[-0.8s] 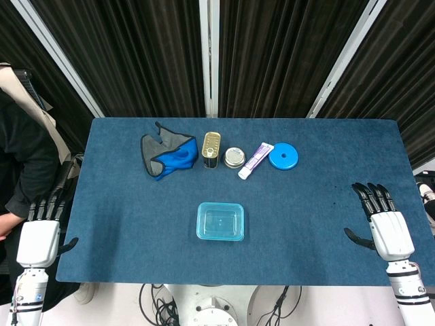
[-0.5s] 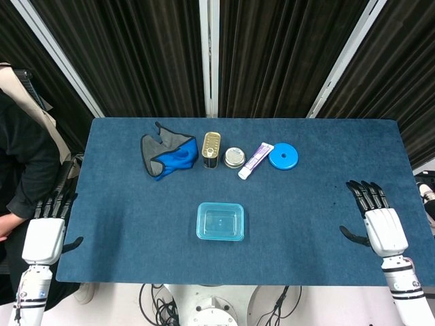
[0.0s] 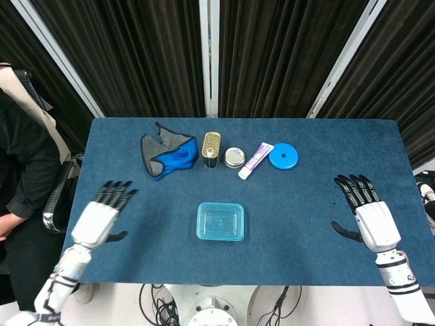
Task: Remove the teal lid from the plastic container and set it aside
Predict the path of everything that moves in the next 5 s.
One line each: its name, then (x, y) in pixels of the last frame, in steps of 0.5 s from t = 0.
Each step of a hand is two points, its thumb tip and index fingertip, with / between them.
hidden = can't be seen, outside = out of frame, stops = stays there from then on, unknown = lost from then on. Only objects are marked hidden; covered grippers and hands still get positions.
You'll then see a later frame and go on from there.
left robot hand: (126, 232)/(137, 190) (180, 243)/(202, 203) (198, 246)/(221, 205) (207, 246)/(228, 205) (207, 242)/(229, 202) (207, 236)/(224, 197) (205, 234)/(221, 195) (207, 235)/(222, 197) stops
right robot hand: (332, 222)/(334, 179) (324, 223)/(324, 180) (322, 225)/(322, 181) (323, 225)/(323, 183) (325, 226)/(325, 183) (322, 227)/(323, 184) (293, 232)/(286, 192) (257, 235)/(243, 200) (240, 234)/(227, 203) (238, 234)/(225, 203) (243, 235)/(230, 202)

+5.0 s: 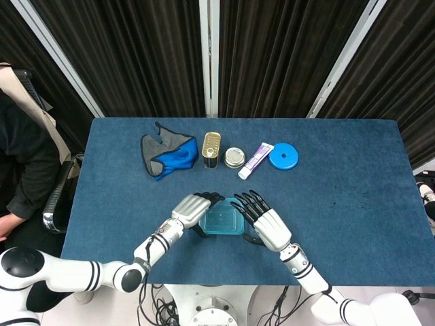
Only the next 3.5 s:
teal translucent lid: (222, 216) (221, 215) (221, 214) (222, 214) (227, 213) (253, 196) (268, 193) (268, 198)
left robot hand: (209, 236)/(225, 198) (208, 235)/(224, 197) (209, 236)/(224, 197) (209, 238)/(226, 196) (204, 234)/(220, 191) (181, 222)/(191, 178) (150, 213)/(150, 167) (117, 209)/(110, 163)
right robot hand: (243, 235)/(230, 202) (241, 232)/(228, 200) (238, 230)/(227, 200) (239, 229)/(235, 221) (244, 225)/(241, 219) (271, 209)/(269, 202) (285, 206)/(285, 181) (301, 215)/(303, 178)

